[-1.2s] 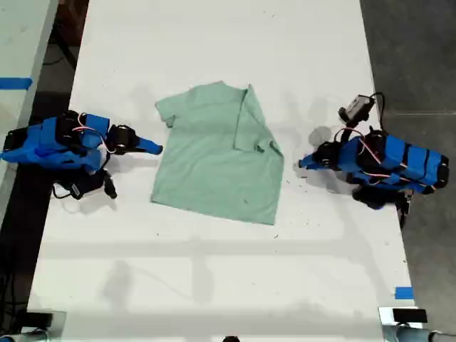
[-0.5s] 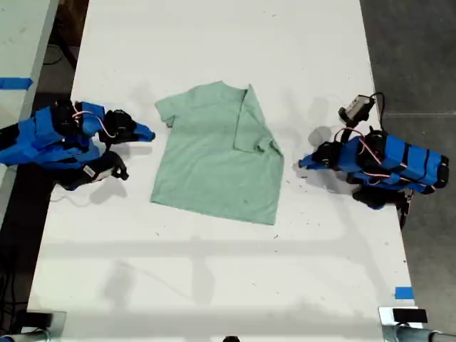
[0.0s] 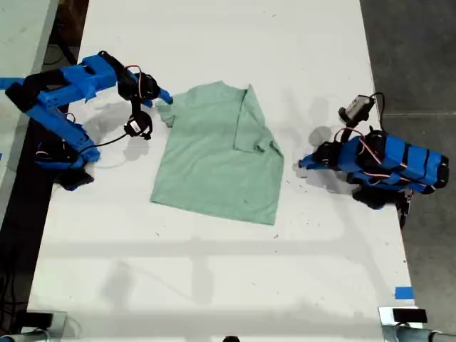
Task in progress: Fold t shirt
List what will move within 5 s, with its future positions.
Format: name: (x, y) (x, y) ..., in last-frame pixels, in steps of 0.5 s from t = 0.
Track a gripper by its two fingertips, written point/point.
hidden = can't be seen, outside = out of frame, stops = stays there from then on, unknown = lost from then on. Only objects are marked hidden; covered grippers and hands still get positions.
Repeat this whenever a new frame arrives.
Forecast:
robot's left gripper: (161, 96)/(173, 95) (167, 93)/(168, 93) (229, 133)/(232, 134) (168, 108)/(168, 108) (158, 162)/(159, 161) stops

